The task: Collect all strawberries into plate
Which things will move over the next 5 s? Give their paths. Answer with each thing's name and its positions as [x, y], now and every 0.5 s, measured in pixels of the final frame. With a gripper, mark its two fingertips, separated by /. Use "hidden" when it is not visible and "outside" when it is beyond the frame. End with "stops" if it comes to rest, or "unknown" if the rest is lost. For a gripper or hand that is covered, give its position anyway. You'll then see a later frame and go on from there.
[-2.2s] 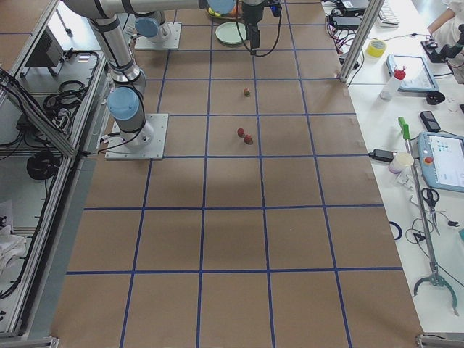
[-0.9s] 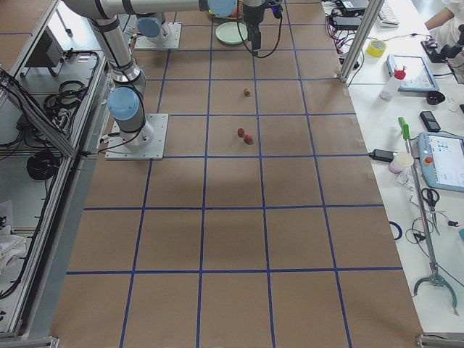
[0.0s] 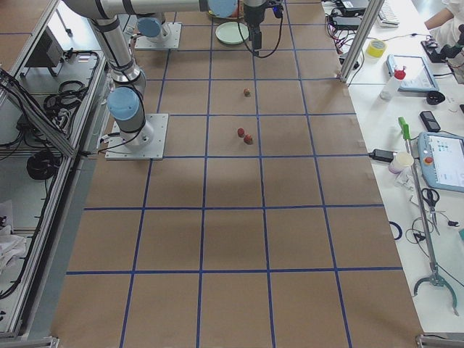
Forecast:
strawberry with green top: [246, 92] [246, 92] [246, 92] [246, 92] [246, 92] [244, 88] [239, 79] [234, 70] [232, 68] [231, 69] hidden
robot's right gripper: [252, 41]/[256, 55] [256, 48]/[259, 63] [254, 63]/[253, 77] [252, 78]/[247, 90] [250, 85]/[245, 96] [250, 89]/[247, 97] [246, 88]/[245, 92] [239, 72]/[238, 76] [234, 66]/[232, 71] [237, 62]/[233, 72] [249, 76]/[248, 88]

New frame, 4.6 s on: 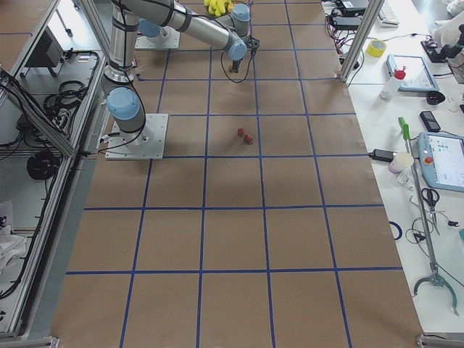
small red strawberry: [241, 133] [241, 133] [241, 133] [241, 132] [241, 132] [241, 131] [246, 104] [246, 85] [243, 79] [240, 73] [245, 77]
robot's right gripper: [240, 60]/[235, 72] [251, 82]/[250, 95] [242, 114]/[243, 129] [242, 123]/[242, 137] [242, 121]/[241, 135] [242, 127]/[242, 132] [247, 108]/[247, 113] [245, 75]/[243, 79] [240, 69]/[239, 73] [241, 65]/[239, 73] [254, 66]/[253, 79]

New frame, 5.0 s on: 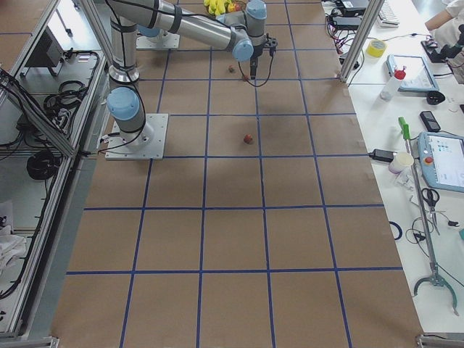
large red strawberry: [248, 139] [248, 139] [248, 139] [249, 138] [249, 136] [250, 121] [245, 89] [234, 72] hidden hidden [244, 57]
robot's right gripper: [254, 67]/[253, 80] [261, 105]/[261, 120] [253, 124]/[251, 139] [248, 129]/[247, 142] [247, 135]/[246, 140] [251, 123]/[251, 128] [245, 85]/[245, 89] [235, 66]/[233, 71] [238, 59]/[236, 63] [240, 56]/[237, 61] [242, 53]/[234, 64]

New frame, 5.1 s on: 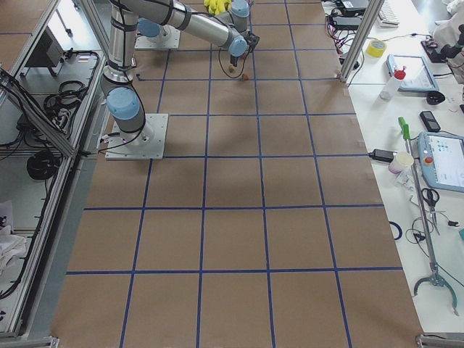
robot's left gripper: outside/[236, 1] outside/[236, 1] outside/[237, 6] [241, 14]/[241, 23] [242, 31]/[242, 40] [242, 44]/[242, 52] [242, 52]/[242, 59] [242, 56]/[242, 59] [250, 38]/[250, 41] [242, 17]/[242, 20] [235, 23]/[235, 26]
robot's right gripper: [242, 54]/[234, 66] [250, 66]/[247, 78] [265, 54]/[265, 68] [260, 17]/[263, 32] [262, 24]/[265, 39] [260, 31]/[263, 46] [257, 32]/[261, 46] [257, 35]/[261, 50] stops

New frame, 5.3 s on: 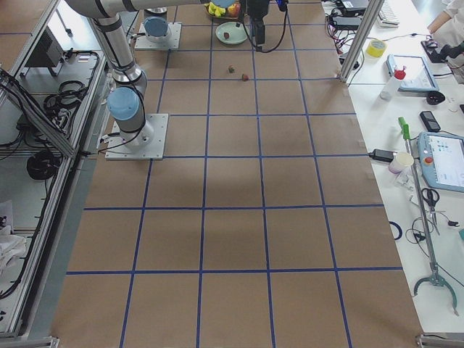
strawberry with green top: [231, 69] [231, 69] [231, 69] [231, 69] [231, 69] [233, 66] [236, 62] [239, 57] [238, 46] [237, 35] [234, 27]
robot's left gripper: [237, 21]/[236, 27] [248, 20]/[247, 29] [247, 35]/[246, 45] [239, 52]/[239, 59] [235, 61]/[235, 67] [232, 65]/[233, 70] [232, 68]/[232, 70] [239, 57]/[239, 60] [245, 29]/[246, 32] [237, 24]/[238, 26] [236, 22]/[238, 27]

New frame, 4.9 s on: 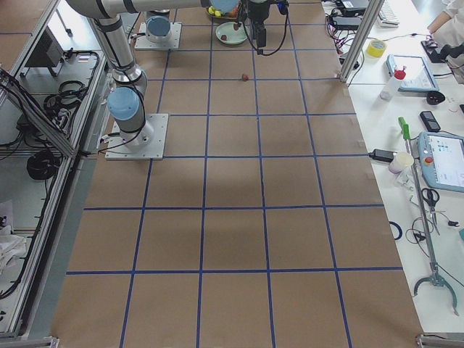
small red strawberry: [245, 77] [245, 77] [245, 77] [245, 77] [245, 77] [246, 75] [248, 73] [250, 59] [248, 37] [238, 29] [225, 33]
robot's left gripper: [235, 23]/[237, 27] [240, 20]/[243, 26] [248, 33]/[252, 39] [249, 47]/[253, 53] [247, 62]/[251, 70] [242, 72]/[245, 80] [244, 76]/[245, 79] [251, 59]/[253, 62] [246, 33]/[247, 36] [238, 25]/[240, 29] [242, 12]/[246, 21]

